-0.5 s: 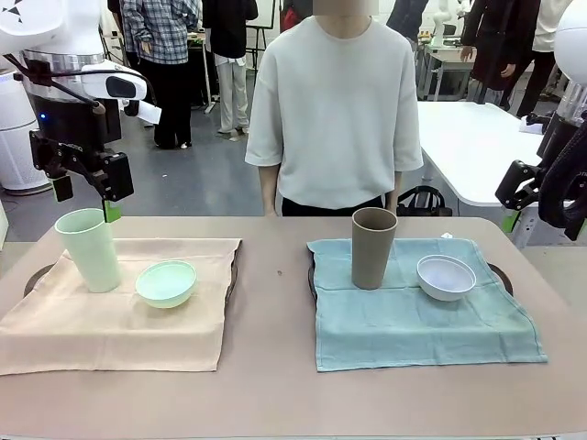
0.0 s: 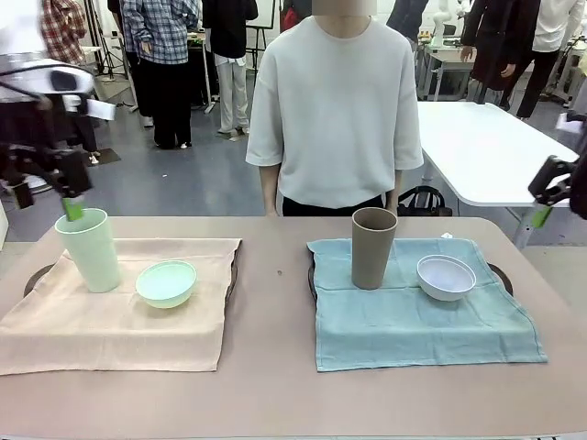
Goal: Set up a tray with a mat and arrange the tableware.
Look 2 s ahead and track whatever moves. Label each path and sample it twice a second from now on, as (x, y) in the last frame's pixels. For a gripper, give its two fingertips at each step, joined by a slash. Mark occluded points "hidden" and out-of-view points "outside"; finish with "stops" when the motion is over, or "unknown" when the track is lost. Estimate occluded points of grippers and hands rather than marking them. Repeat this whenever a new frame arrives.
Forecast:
robot's left gripper: (71, 219)/(27, 209) outside outside outside outside
robot's right gripper: outside/(541, 226) outside outside outside outside

